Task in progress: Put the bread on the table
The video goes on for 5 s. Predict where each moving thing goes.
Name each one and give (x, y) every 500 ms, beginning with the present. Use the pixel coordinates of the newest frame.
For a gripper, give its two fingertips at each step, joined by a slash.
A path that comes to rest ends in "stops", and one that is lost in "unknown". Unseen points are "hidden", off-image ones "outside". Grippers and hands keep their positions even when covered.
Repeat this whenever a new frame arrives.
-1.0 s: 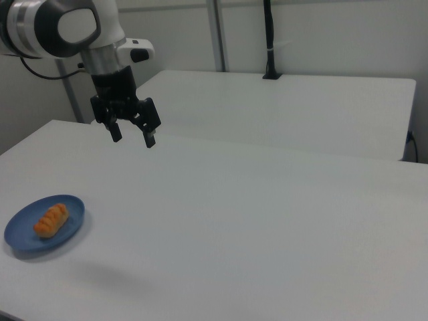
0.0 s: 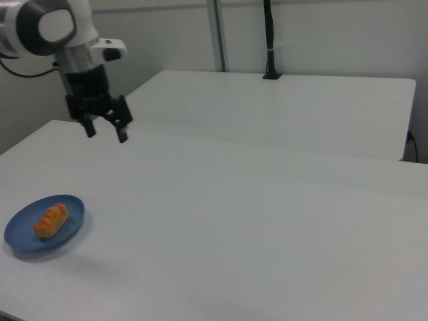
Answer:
golden bread roll: (51, 221) (51, 221) (51, 221) (51, 221) (51, 221) (51, 218) (46, 199) (41, 179) (57, 161) (105, 143) (134, 145)
black robot gripper: (92, 136)/(124, 141) (51, 154)/(81, 159) (12, 171)/(38, 177) (25, 196)/(51, 203) (35, 214)/(59, 221) (40, 217)/(60, 224) (37, 198)/(53, 204) (34, 179)/(47, 184) (52, 160)/(62, 165) (100, 142)/(109, 148) (130, 145)/(138, 150)

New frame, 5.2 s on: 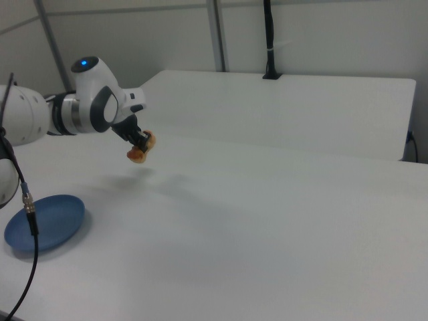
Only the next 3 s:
golden bread roll: (142, 147) (147, 153) (151, 159) (156, 165) stops
black robot gripper: (137, 147)/(145, 152) (139, 146)/(152, 152) (141, 146)/(158, 151) (142, 145)/(165, 151) (135, 144)/(161, 150) (128, 143)/(157, 150) (122, 142)/(154, 149)

